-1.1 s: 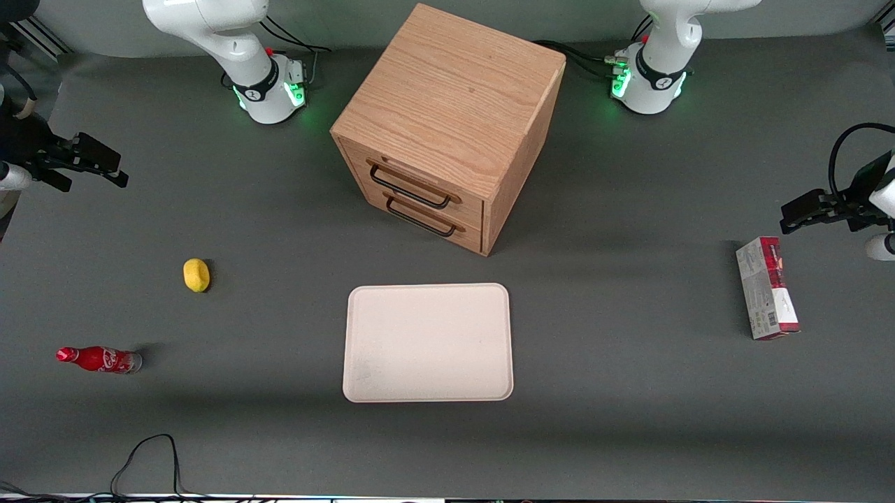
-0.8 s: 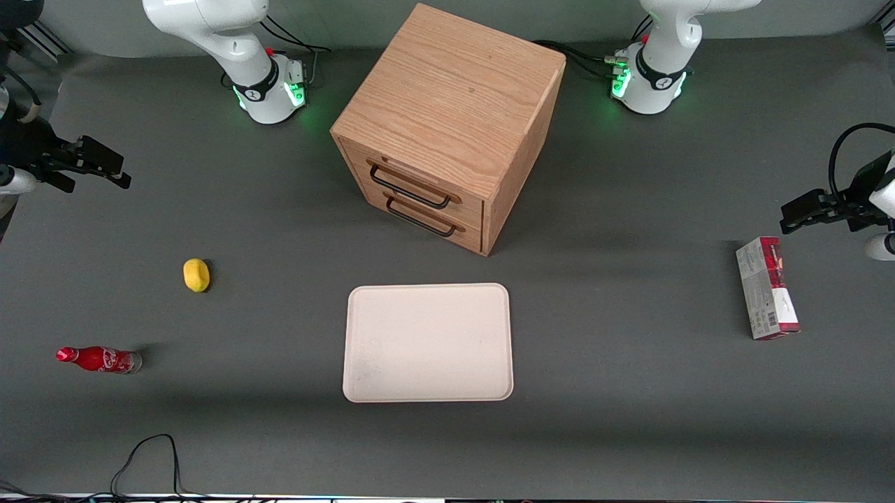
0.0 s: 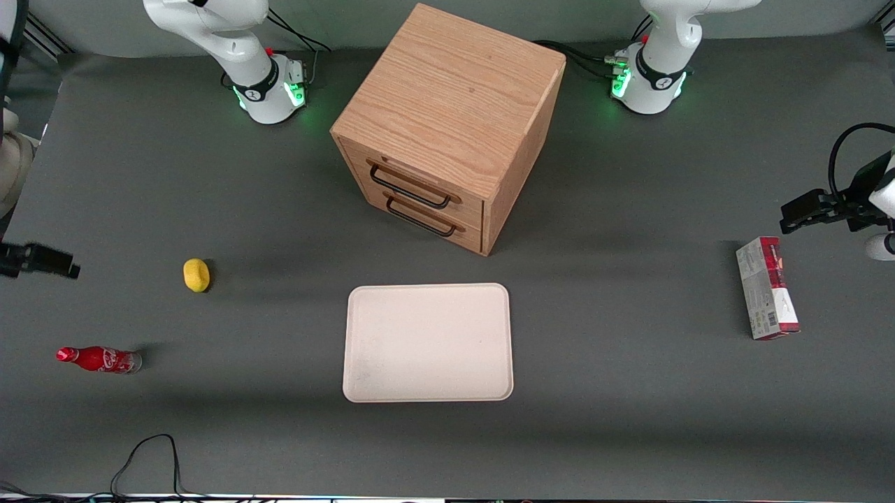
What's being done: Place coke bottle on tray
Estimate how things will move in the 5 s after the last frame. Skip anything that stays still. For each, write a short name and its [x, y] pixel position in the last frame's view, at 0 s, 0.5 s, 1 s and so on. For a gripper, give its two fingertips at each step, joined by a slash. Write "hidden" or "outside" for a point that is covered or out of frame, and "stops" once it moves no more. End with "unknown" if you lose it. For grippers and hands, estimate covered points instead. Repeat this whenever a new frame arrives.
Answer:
red coke bottle: [102, 359] [102, 359] [102, 359] [102, 359] [102, 359] [101, 359] [91, 352] [79, 299] [183, 300] [280, 320] [347, 353]
gripper: [21, 275]/[75, 276] [1, 333]/[51, 328] [34, 365]/[78, 359] [52, 361]/[94, 355] [68, 361]/[95, 357] [77, 361]/[92, 358] [70, 360]/[88, 358] [35, 295]/[55, 295] [144, 291]/[163, 293] [263, 311]/[283, 312] [326, 346]/[344, 346]

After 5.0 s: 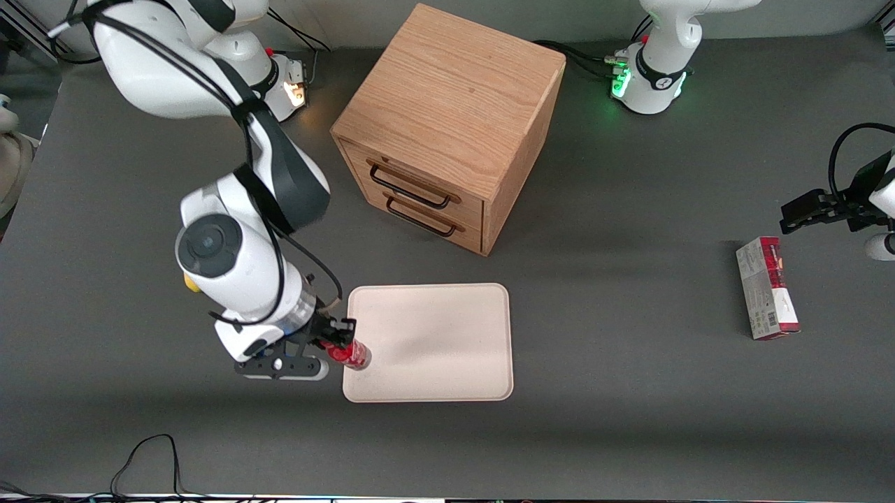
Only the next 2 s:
red coke bottle: [347, 352] [353, 371] stops
gripper: [326, 344]/[344, 345] [334, 366]/[350, 366] [337, 368]/[363, 368] [319, 368]/[363, 368] [223, 318]/[273, 320]

